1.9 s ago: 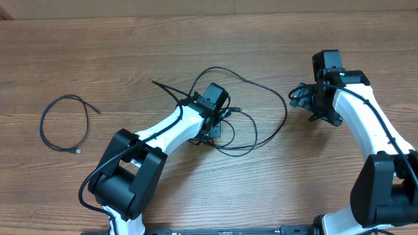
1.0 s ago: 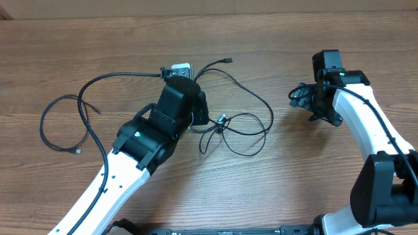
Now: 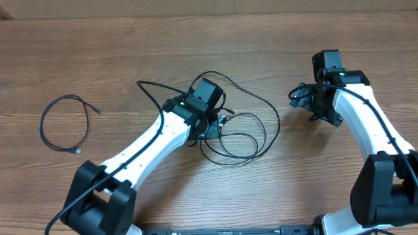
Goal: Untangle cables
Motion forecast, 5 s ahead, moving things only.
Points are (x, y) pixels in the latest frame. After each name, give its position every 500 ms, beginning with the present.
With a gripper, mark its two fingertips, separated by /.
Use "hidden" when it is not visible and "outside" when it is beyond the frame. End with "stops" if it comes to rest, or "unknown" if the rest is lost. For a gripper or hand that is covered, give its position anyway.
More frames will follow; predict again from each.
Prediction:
robot's left gripper: (205, 131)/(205, 131) (199, 132)/(206, 132) (226, 141)/(231, 142) (244, 145)/(253, 148) (243, 145)/(258, 149) (245, 148)/(261, 152) (249, 151)/(260, 154) (248, 151)/(255, 153) (244, 149)/(249, 150) (240, 147)/(245, 148) (239, 150)/(251, 154)

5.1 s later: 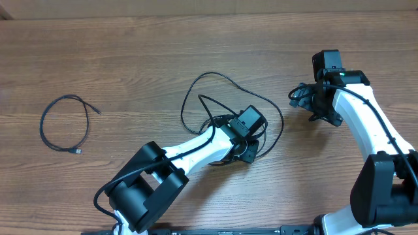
thin black USB cable: (232, 138) (231, 138) (212, 126) (190, 111) (143, 99) (148, 137) (146, 125) (148, 134) (153, 142) (156, 145) (156, 146)
robot's left gripper: (240, 151)/(251, 154) (241, 153)/(241, 153) (240, 115)/(240, 115) (206, 81)/(206, 81) (146, 84)/(147, 84) (145, 94)/(146, 94) (159, 102)/(159, 102) (155, 113)/(157, 113) (128, 113)/(142, 112) (134, 119)/(157, 115) (147, 134)/(166, 134)

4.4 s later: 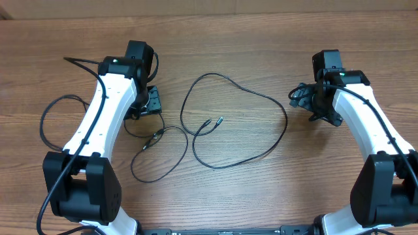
thin black USB cable: (155, 145) (156, 146) (156, 147) (158, 148) (160, 148) (161, 149) (161, 149) (161, 149) (162, 151) (161, 121) (161, 117)
robot's left gripper: (134, 115)/(153, 111) (140, 131)/(163, 129) (155, 128)/(169, 130) (164, 131)/(165, 132) (163, 130)/(171, 131) (162, 141)/(171, 142) (160, 141)/(167, 142) (160, 141)/(166, 141) (164, 141)/(164, 141) (158, 107)/(158, 107) (153, 109)/(153, 109)

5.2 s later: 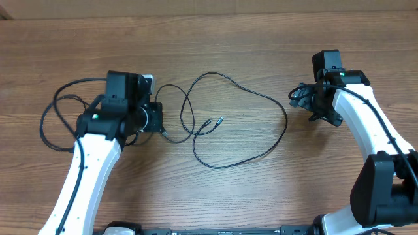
thin black USB cable: (161, 118) (161, 123) (162, 128) (163, 129) (163, 129) (163, 130) (163, 133) (161, 127) (161, 123) (124, 90) (91, 90)
robot's left gripper: (157, 115)/(157, 115) (168, 128)/(168, 128) (170, 128)/(171, 128) (167, 133)/(172, 131) (165, 134)/(176, 130) (159, 138)/(170, 134) (162, 136)/(162, 136) (158, 125)/(158, 125) (152, 120)/(153, 120) (98, 87)/(98, 87) (49, 91)/(49, 91)

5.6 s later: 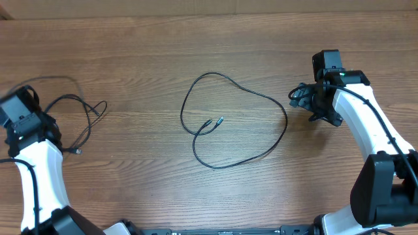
thin black USB cable: (69, 119) (71, 134) (72, 134) (71, 136) (60, 148) (53, 149) stops
robot's left gripper: (23, 131)/(23, 131) (30, 152)/(43, 129) (31, 162)/(49, 133) (4, 155)/(30, 130) outside/(13, 104) (86, 103)/(86, 103) (154, 114)/(154, 114) (200, 132)/(200, 132) (229, 143)/(229, 143) (238, 148)/(239, 148) (229, 143)/(234, 143)

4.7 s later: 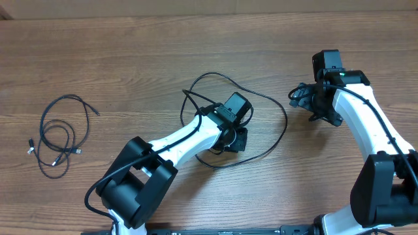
robot's left gripper: (234, 145)/(237, 145) (219, 143)/(228, 144) (207, 129)/(229, 136) (193, 120)/(212, 131) (197, 136)/(199, 138) (215, 130)/(215, 130) (216, 122)/(227, 125) (221, 126)/(233, 131) (204, 134)/(223, 141) (206, 139)/(212, 143) (215, 138)/(216, 138)

